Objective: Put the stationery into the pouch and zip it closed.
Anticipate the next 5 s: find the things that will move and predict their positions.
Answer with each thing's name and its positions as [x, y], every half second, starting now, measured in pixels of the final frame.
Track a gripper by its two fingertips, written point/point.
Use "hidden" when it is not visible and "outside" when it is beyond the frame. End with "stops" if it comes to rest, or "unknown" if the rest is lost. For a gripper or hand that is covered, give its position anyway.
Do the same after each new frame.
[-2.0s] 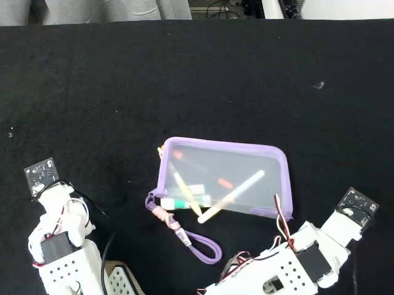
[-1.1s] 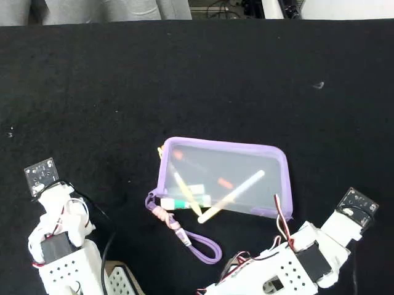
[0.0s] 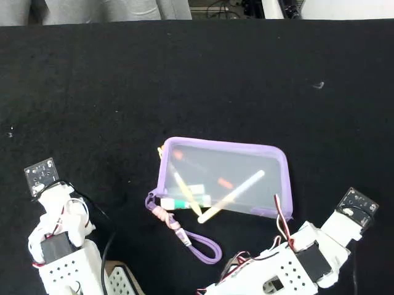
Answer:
right gripper: [321, 234]/[326, 238] [321, 234]/[326, 238] [321, 234]/[326, 238] [326, 231]/[331, 235] [330, 229]/[335, 233] [327, 223]/[333, 226] [313, 212]/[320, 214] [287, 193]/[295, 191] [242, 175]/[255, 166] [203, 185]/[218, 170] [170, 199]/[185, 178]

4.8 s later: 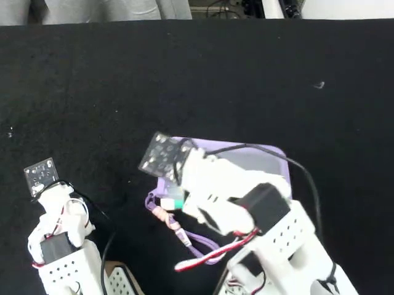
translucent purple zipper pouch: [224, 176] [224, 176] [224, 176] [234, 171] [252, 163] [259, 159] [260, 159] [259, 159] [253, 160] [231, 155] [228, 122]
right gripper: [180, 194]/[195, 175] [156, 205]/[171, 182] [155, 215]/[164, 191] [162, 213]/[172, 191] [177, 204]/[189, 185] [184, 201]/[197, 186] [186, 201]/[197, 189] [188, 200]/[194, 193] [184, 196]/[189, 191] [171, 157]/[176, 152] [183, 81]/[189, 78]

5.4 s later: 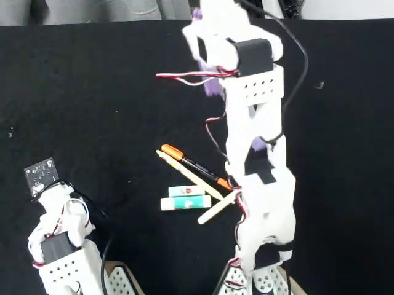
translucent purple zipper pouch: [239, 83] [254, 56] [298, 51] [318, 62] [318, 81] [286, 111] [254, 140] [239, 151] [236, 145] [234, 136] [234, 136]
left gripper: [67, 220]/[73, 219] [67, 220]/[73, 219] [67, 220]/[73, 219] [67, 220]/[73, 219] [67, 220]/[73, 219] [67, 220]/[73, 219] [67, 220]/[73, 219] [67, 220]/[73, 219] [76, 216]/[82, 216] [102, 205]/[111, 207] [127, 190]/[154, 199]
right gripper: [208, 12]/[215, 11] [272, 3]/[279, 4] [345, 23]/[352, 26] [371, 51]/[377, 54] [363, 80]/[368, 82] [299, 115]/[304, 115] [234, 151]/[240, 147] [208, 167]/[213, 162] [206, 173]/[212, 169] [206, 179]/[211, 175] [206, 180]/[211, 176]

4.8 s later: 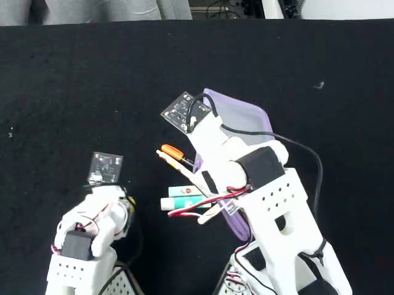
translucent purple zipper pouch: [234, 136] [234, 136] [236, 135] [239, 139] [240, 141] [241, 141] [241, 141] [240, 141] [237, 139] [243, 138] [241, 134]
left gripper: [119, 195]/[133, 200] [139, 181]/[185, 198] [148, 176]/[201, 197] [147, 161]/[200, 182] [150, 155]/[203, 178] [156, 156]/[207, 181] [160, 153]/[207, 181] [163, 145]/[204, 173] [167, 143]/[196, 160] [181, 154]/[205, 176] [184, 154]/[201, 169]
right gripper: [206, 179]/[211, 175] [206, 180]/[211, 176] [205, 182]/[211, 178] [208, 183]/[214, 179] [210, 184]/[215, 180] stops

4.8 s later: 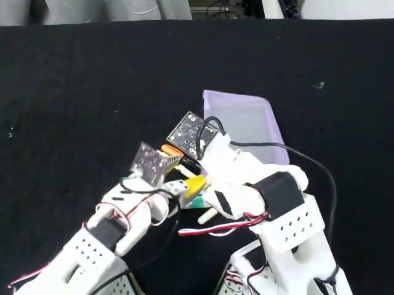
translucent purple zipper pouch: [244, 136] [237, 130] [218, 127] [199, 117] [193, 115] [184, 111] [177, 103] [174, 99] [175, 99] [177, 101] [180, 102]
left gripper: [183, 155]/[206, 176] [187, 152]/[195, 158] [167, 143]/[172, 149] [155, 141]/[160, 146] [150, 143]/[153, 149] [140, 135]/[145, 139] [137, 129]/[142, 132] [135, 126]/[140, 127] [135, 126]/[140, 128] [137, 126]/[142, 128] [140, 128]/[145, 130]
right gripper: [211, 186]/[217, 181] [211, 186]/[217, 181] [217, 190]/[230, 176] [219, 187]/[236, 169] [188, 189]/[206, 169] [183, 189]/[201, 169] [174, 195]/[190, 173] [168, 197]/[184, 174] [170, 197]/[185, 174] [171, 195]/[191, 173] [172, 188]/[195, 168]

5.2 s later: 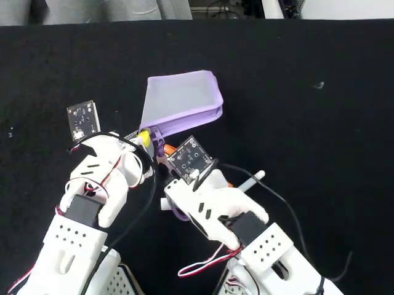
translucent purple zipper pouch: [182, 103] [186, 110] [199, 113] [198, 127] [199, 126] [199, 125] [199, 124] [188, 115] [180, 111] [192, 112] [204, 119]
left gripper: [141, 129]/[146, 131] [142, 132]/[147, 134] [145, 132]/[150, 133] [147, 133]/[152, 135] [148, 133]/[153, 135] [147, 133]/[153, 135] [147, 133]/[152, 135] [132, 127]/[137, 128] [125, 126]/[130, 127] [141, 127]/[147, 129] [153, 132]/[158, 133]
right gripper: [172, 186]/[197, 166] [171, 186]/[196, 166] [166, 183]/[191, 165] [159, 167]/[175, 152] [160, 170]/[174, 155] [163, 168]/[174, 156] [166, 165]/[174, 157] [172, 170]/[181, 163] [209, 156]/[231, 141] [180, 161]/[207, 141] [174, 167]/[196, 143]

